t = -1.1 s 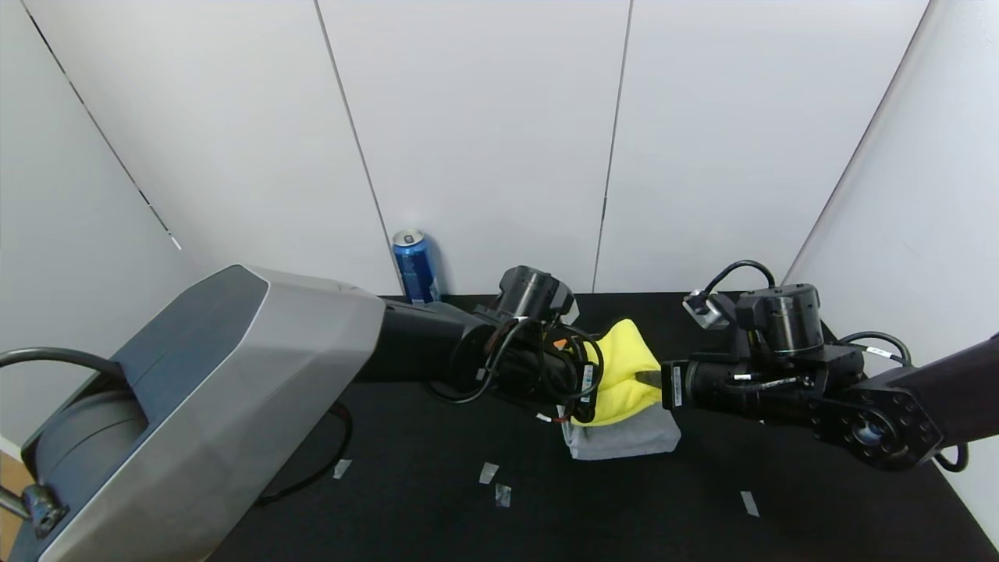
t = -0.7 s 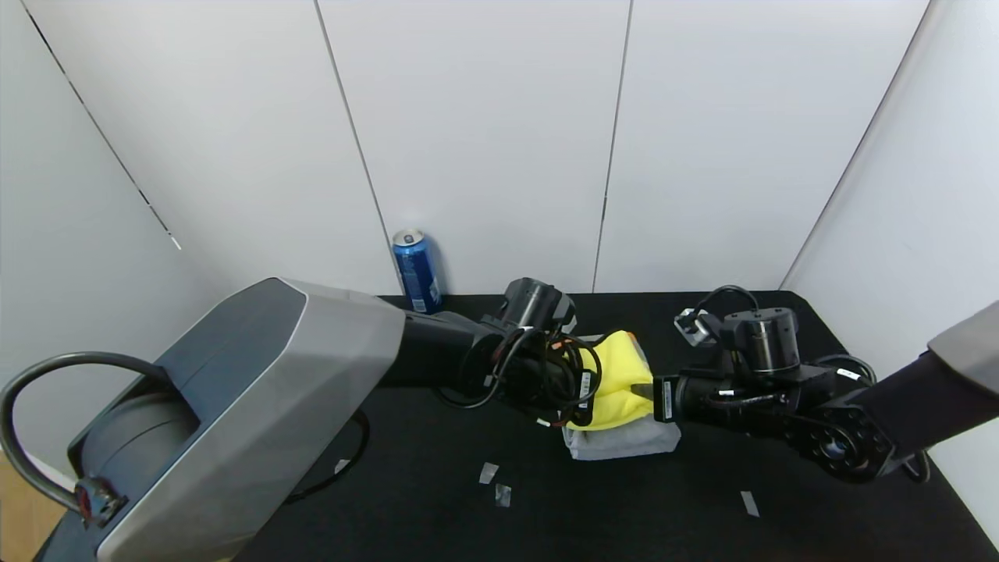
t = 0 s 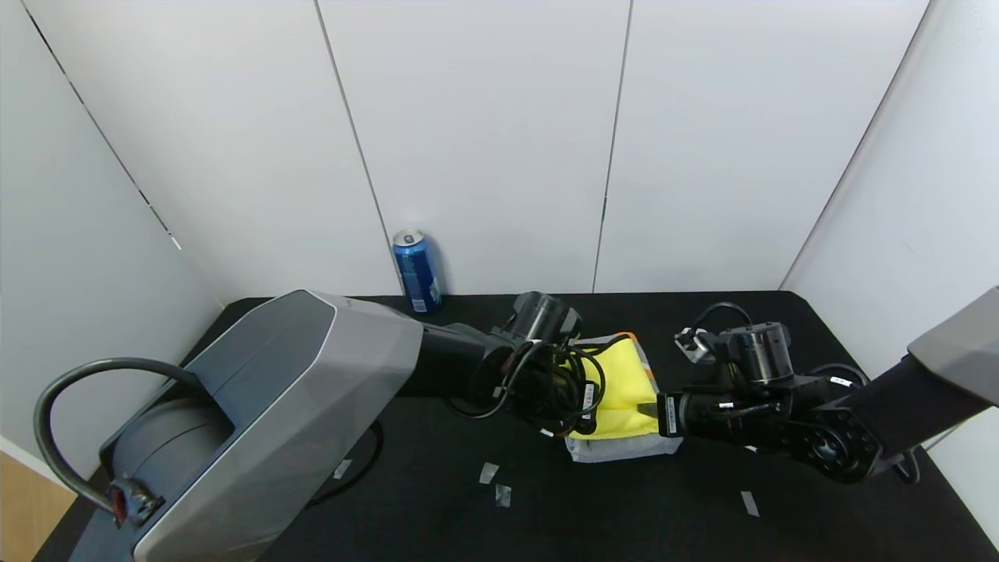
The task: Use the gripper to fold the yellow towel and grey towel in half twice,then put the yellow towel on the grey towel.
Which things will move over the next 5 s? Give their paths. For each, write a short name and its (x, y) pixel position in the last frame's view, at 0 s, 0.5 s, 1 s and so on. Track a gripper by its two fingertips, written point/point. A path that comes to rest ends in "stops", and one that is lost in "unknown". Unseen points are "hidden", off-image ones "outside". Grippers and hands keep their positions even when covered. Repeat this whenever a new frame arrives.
robot's left gripper: (572, 407)/(578, 408) (555, 404)/(592, 409) (541, 383)/(594, 389) (514, 351)/(575, 352) (445, 334)/(518, 335) (302, 356)/(396, 371) (38, 459)/(153, 487) outside outside outside outside
robot's right gripper: (651, 408)/(655, 408) (637, 399)/(664, 398) (635, 391)/(674, 390) (642, 375)/(687, 373) (673, 371)/(726, 367) (779, 416)/(847, 406) (960, 419)/outside outside outside outside outside

